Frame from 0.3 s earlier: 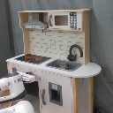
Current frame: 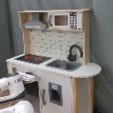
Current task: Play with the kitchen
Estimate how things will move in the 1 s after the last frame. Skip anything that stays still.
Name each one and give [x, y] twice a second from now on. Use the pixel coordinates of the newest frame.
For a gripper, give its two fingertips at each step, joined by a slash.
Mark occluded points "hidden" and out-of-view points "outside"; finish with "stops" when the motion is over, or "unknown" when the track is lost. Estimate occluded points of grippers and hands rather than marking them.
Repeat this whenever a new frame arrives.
gripper: [29, 73]/[36, 74] [25, 70]/[32, 73] [18, 66]/[26, 70]

